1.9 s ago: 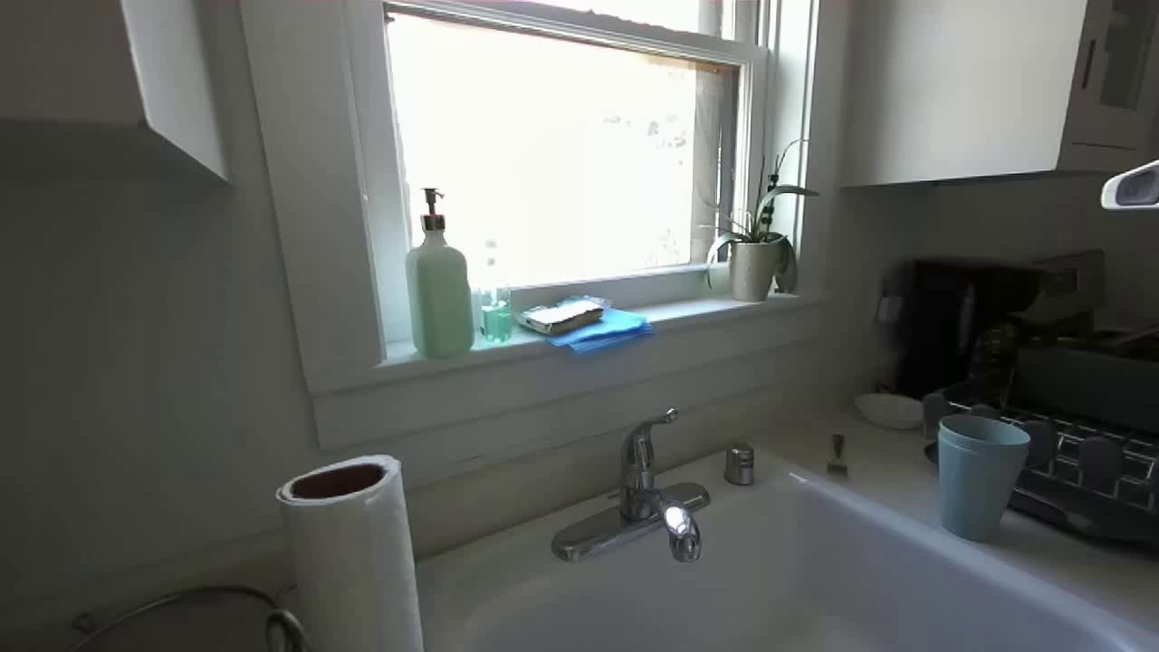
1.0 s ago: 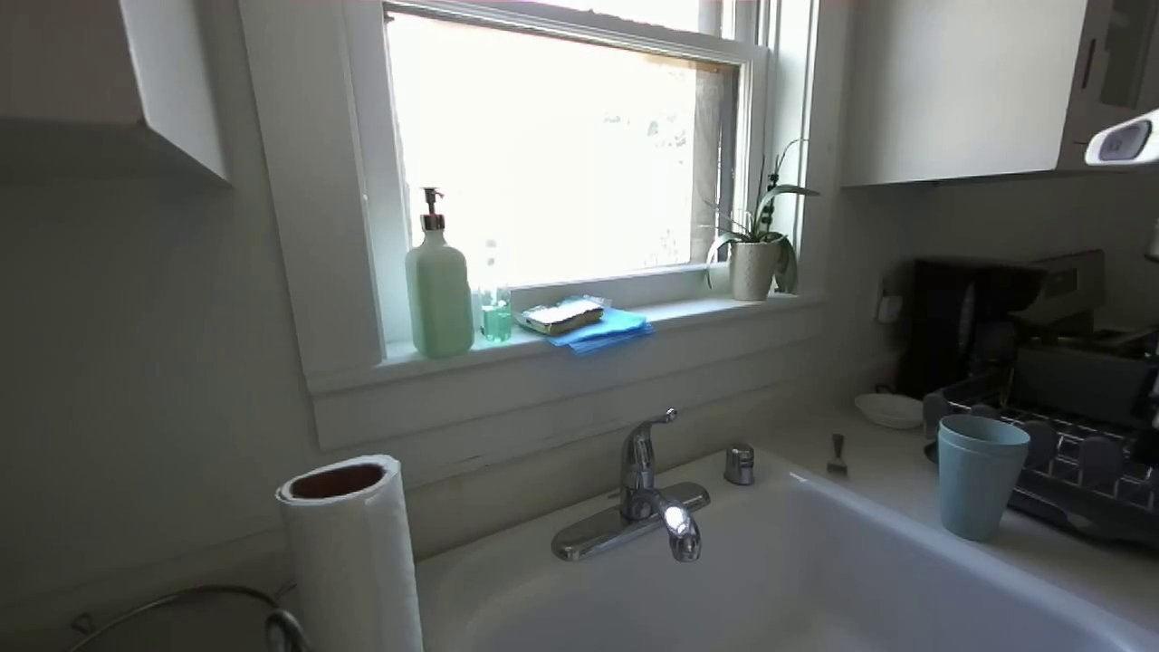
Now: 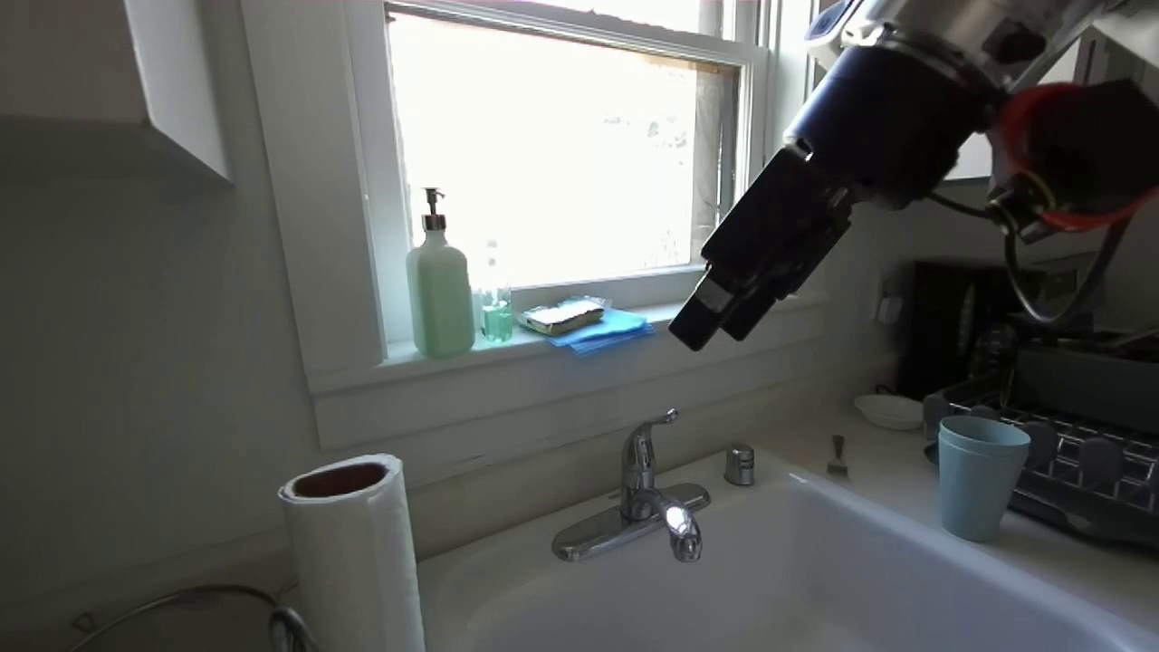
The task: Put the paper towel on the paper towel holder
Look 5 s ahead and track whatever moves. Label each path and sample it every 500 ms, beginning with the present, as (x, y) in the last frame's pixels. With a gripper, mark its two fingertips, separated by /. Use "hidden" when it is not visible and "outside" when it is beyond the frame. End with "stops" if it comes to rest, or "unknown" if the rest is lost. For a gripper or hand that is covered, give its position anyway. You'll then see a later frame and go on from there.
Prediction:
white paper towel roll: (353, 558) (353, 558) (353, 558) (353, 558) (353, 558) (353, 558) (353, 558) (353, 558) (353, 558) (376, 553) (402, 535)
gripper: (728, 334)/(685, 341) (730, 337)/(686, 344) (665, 338)/(639, 365) (550, 345)/(531, 375) (483, 373)/(462, 412) (430, 390)/(402, 435) (401, 412)/(372, 470) (400, 402)/(370, 457) (369, 428)/(337, 479) (362, 468)/(350, 489) (393, 477)/(393, 478)

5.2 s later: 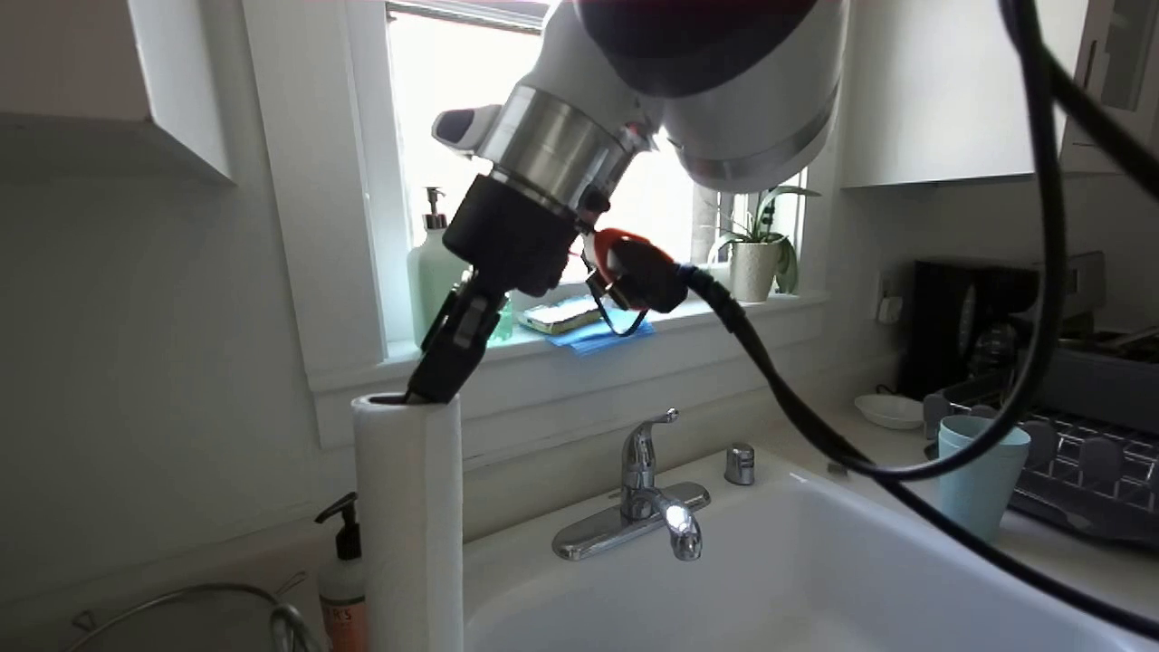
white paper towel roll: (411, 525) (474, 447) (515, 353) (447, 310) (340, 285) (271, 275) (279, 297) (278, 313) (269, 343) (287, 446) (305, 550)
gripper: (401, 442)/(401, 443) (456, 296)/(456, 297) (499, 165)/(500, 165) (468, 117)/(469, 117) outside outside outside outside outside (214, 82)/(214, 81) (218, 113)/(211, 103)

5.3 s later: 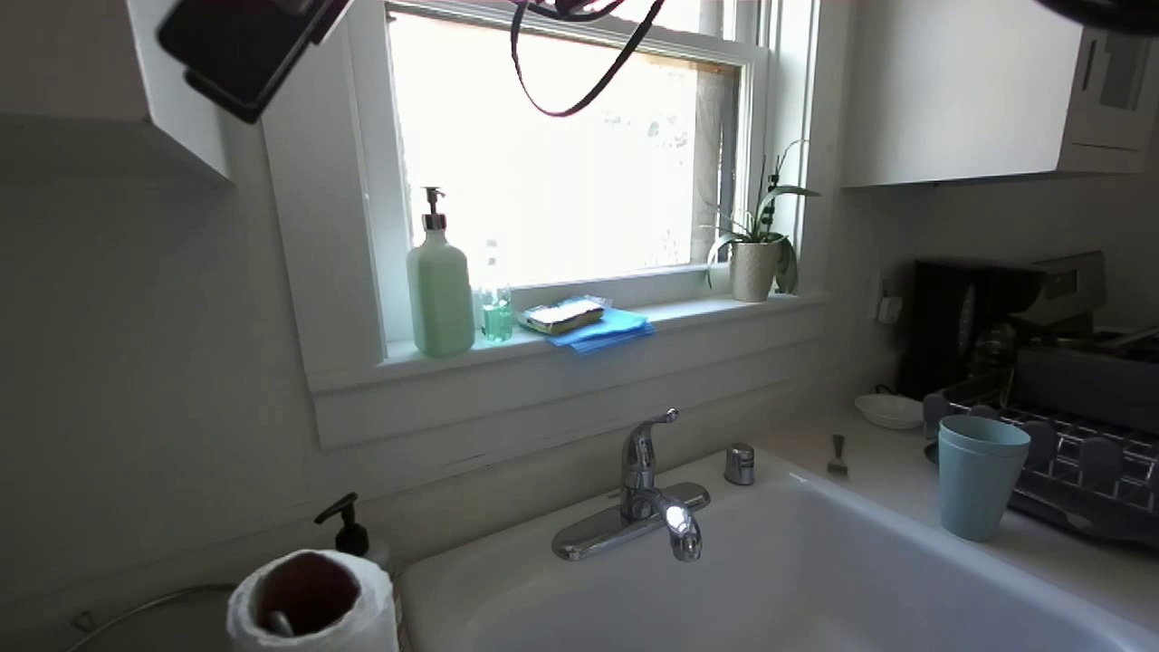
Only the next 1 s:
gripper: (223, 103)/(211, 79) (260, 63)/outside (413, 125)/(483, 56)

